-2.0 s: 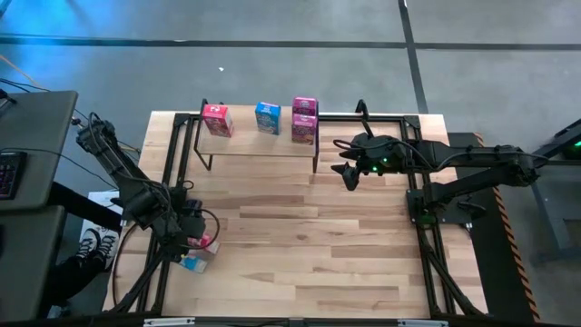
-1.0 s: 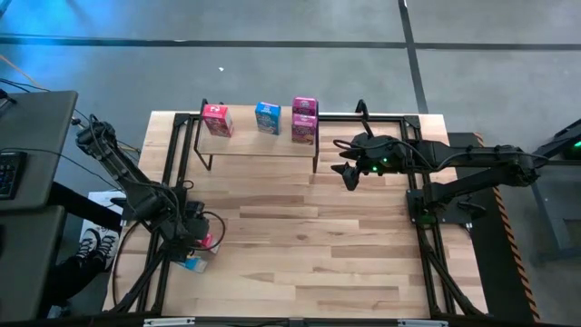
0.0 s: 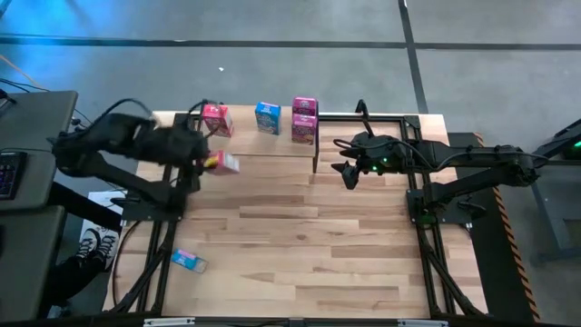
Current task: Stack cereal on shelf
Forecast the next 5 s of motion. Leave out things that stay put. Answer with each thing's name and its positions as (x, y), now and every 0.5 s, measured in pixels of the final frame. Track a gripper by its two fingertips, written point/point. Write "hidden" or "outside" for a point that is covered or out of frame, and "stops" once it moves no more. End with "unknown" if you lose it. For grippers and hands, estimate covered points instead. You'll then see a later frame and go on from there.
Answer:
pink cereal box: (222, 163) (221, 134) stops
robot's left gripper: (214, 156)/(215, 167) (217, 133)/(217, 144) (215, 125)/(215, 135) (219, 123)/(220, 132) (218, 121)/(219, 132) (215, 116)/(217, 130) (219, 106)/(223, 120) (219, 175)/(216, 192) (196, 244)/(190, 261) (188, 251)/(183, 268) (189, 249)/(181, 268)

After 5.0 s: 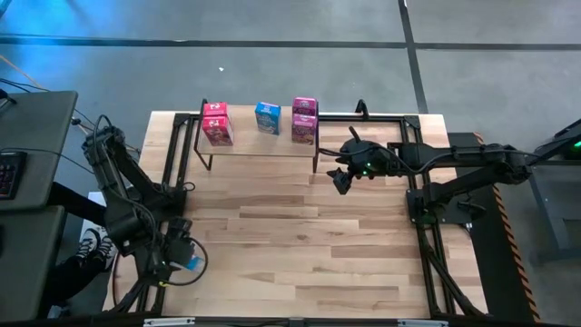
blue cereal box: (189, 261) (189, 261) (189, 261) (189, 261) (189, 261) (190, 270) (238, 203) (260, 148) (260, 143) (262, 139) (262, 138)
robot's left gripper: (189, 249)/(181, 268) (188, 250)/(183, 270) (191, 247)/(183, 266) (192, 249)/(185, 268) (194, 254)/(189, 267) (193, 263)/(189, 273) (242, 192)/(242, 202) (255, 141)/(256, 151) (258, 139)/(258, 148) (258, 133)/(258, 142) (260, 134)/(260, 143)

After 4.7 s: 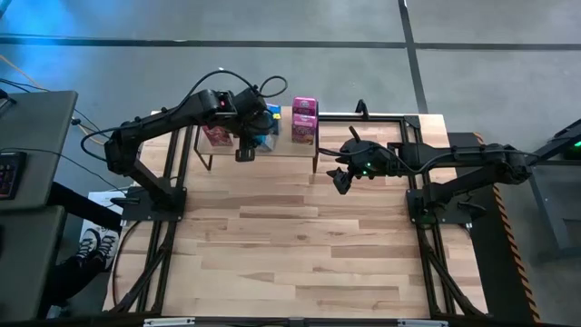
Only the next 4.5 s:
robot's left gripper: (259, 133)/(259, 142) (261, 134)/(261, 144) (263, 128)/(263, 142) (265, 117)/(265, 132) (256, 106)/(258, 120) (244, 131)/(245, 142) (235, 162)/(235, 163) (224, 169)/(224, 170) (226, 174)/(226, 174) (227, 176)/(227, 176)
robot's right gripper: (327, 172)/(335, 161) (327, 172)/(335, 161) (327, 172)/(335, 161) (326, 172)/(335, 161) (327, 174)/(334, 162) (328, 180)/(333, 167) (325, 184)/(330, 172) (330, 177)/(330, 177) (345, 192)/(345, 192) (363, 191)/(363, 191)

